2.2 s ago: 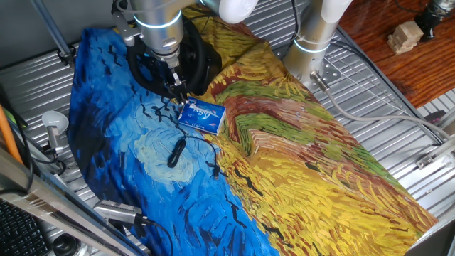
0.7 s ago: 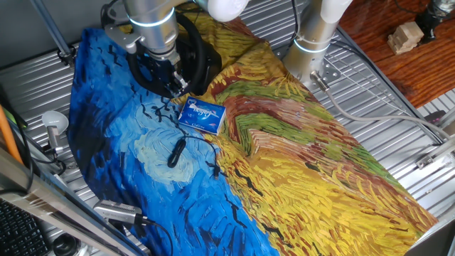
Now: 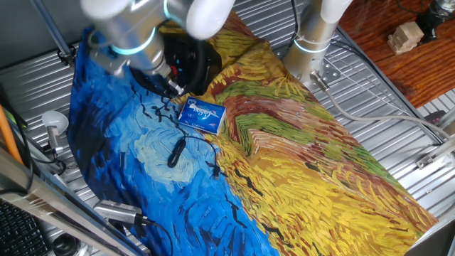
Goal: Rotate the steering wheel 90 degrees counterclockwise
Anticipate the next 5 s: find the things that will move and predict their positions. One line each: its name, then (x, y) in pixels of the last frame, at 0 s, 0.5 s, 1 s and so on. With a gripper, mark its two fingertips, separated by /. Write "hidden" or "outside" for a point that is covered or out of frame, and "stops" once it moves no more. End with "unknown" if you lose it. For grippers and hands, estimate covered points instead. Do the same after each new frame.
gripper: (175, 96)/(175, 96) (172, 85)/(172, 85) (164, 65)/(164, 65) (157, 51)/(157, 51) (157, 48)/(157, 48) stops

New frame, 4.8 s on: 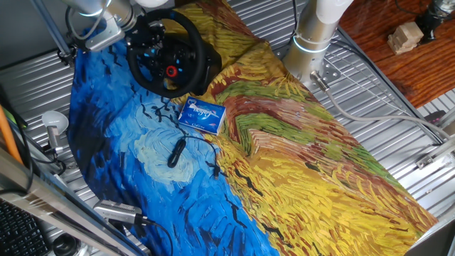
gripper: (159, 46)/(159, 46) (159, 46)/(159, 46) (163, 36)/(163, 36) (171, 28)/(171, 28) (174, 23)/(173, 25) (176, 18)/(169, 30) (181, 13)/(172, 30) stops

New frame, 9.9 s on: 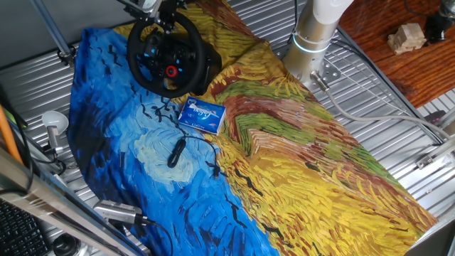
gripper: (183, 11)/(175, 28) (181, 10)/(173, 27) (179, 8)/(171, 25) (178, 12)/(173, 23) (177, 15)/(174, 22) (176, 15)/(173, 22) (174, 13)/(171, 20) (172, 13)/(170, 20) stops

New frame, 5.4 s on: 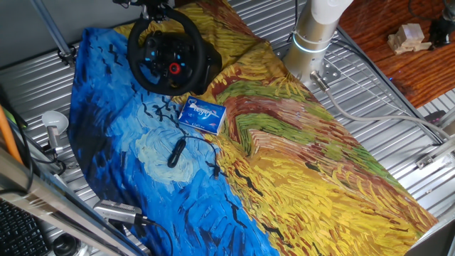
gripper: (168, 12)/(167, 19) (168, 12)/(167, 20) (169, 12)/(167, 20) (169, 12)/(167, 20) (169, 13)/(167, 20) (170, 8)/(165, 23) (170, 4)/(157, 24) (174, 13)/(160, 25) (181, 15)/(161, 27) (187, 20)/(165, 31) (186, 21)/(165, 32)

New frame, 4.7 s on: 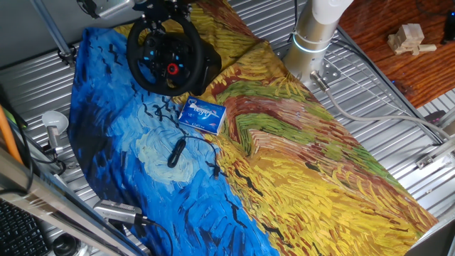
gripper: (187, 21)/(165, 32) (186, 21)/(165, 32) (186, 22)/(164, 31) (187, 22)/(165, 31) (187, 22)/(164, 30) (186, 23)/(165, 30) (189, 24)/(165, 30) (195, 28)/(172, 37) (203, 29)/(181, 40) (207, 29)/(186, 39) (205, 30)/(189, 39)

